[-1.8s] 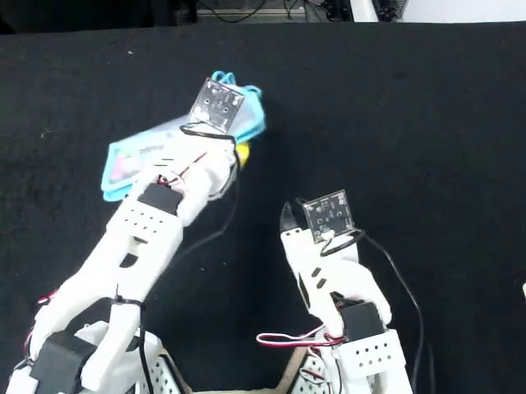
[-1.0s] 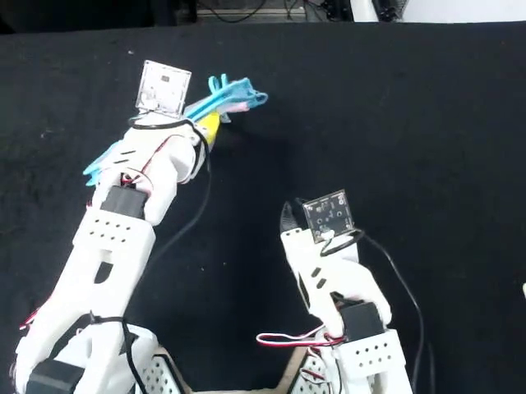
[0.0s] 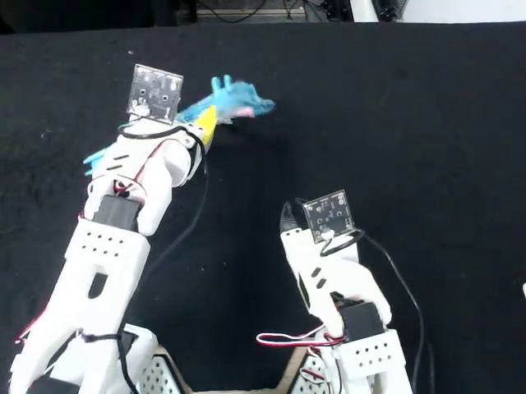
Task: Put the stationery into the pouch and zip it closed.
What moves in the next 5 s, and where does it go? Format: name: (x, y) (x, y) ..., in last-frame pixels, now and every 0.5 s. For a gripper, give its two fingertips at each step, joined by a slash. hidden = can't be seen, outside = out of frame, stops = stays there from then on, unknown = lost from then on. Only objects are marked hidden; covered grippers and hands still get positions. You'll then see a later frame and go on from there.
translucent pouch with blue trim: (178, 131) (187, 146) (196, 161) (205, 176) (216, 167) (227, 158) (234, 153) stops
left gripper: (186, 114)/(215, 106) (174, 145)/(196, 141) (162, 176)/(177, 176) (150, 208)/(159, 211) (138, 212)/(147, 214) (127, 217)/(136, 218) (118, 224)/(127, 225) (106, 244)/(115, 244) (104, 251)/(113, 252) (112, 251)/(121, 252) (110, 251)/(119, 251)
right gripper: (287, 202)/(297, 199) (287, 202)/(297, 199) (287, 202)/(297, 199) (287, 202)/(297, 199) (287, 202)/(297, 199) (287, 202)/(297, 199) (288, 203)/(298, 200) (299, 219)/(310, 216) (335, 245)/(346, 244) (368, 255)/(378, 256) (364, 254)/(373, 255)

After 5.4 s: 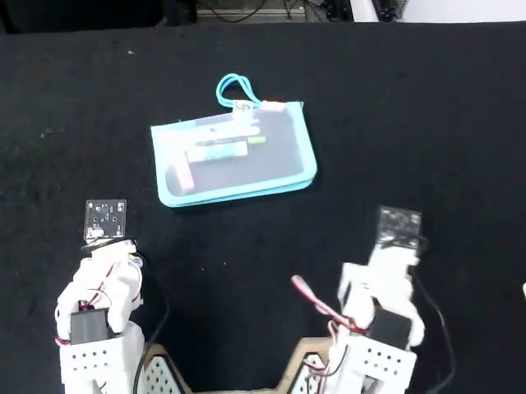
right gripper: (360, 254)/(370, 254) (340, 252)/(350, 251) stops

